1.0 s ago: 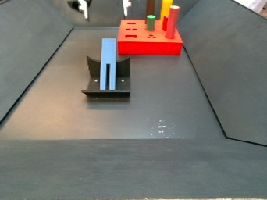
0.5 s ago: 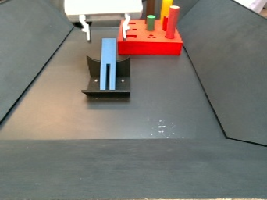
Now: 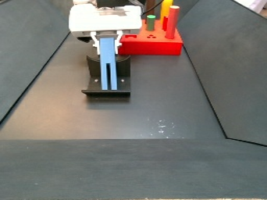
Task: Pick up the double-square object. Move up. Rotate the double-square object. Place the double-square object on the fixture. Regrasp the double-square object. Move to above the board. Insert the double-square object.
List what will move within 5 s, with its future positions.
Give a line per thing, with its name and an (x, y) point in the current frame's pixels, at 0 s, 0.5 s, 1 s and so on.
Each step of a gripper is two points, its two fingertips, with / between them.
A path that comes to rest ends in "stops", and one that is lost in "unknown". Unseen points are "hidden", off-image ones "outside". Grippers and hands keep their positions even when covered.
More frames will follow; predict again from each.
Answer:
blue two-pronged double-square peg: (108, 63) (107, 40) (105, 19) (102, 6) hidden hidden hidden hidden hidden hidden (133, 7)
gripper: (100, 56)/(118, 55) (101, 35)/(115, 35) (98, 10)/(112, 9) outside outside outside outside outside outside outside outside

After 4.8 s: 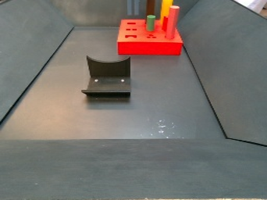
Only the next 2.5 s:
blue two-pronged double-square peg: (133, 6) (133, 8) (132, 11) (132, 12) (131, 14) (130, 15)
gripper: outside outside outside outside (125, 3)/(134, 3) (125, 14)/(135, 13)

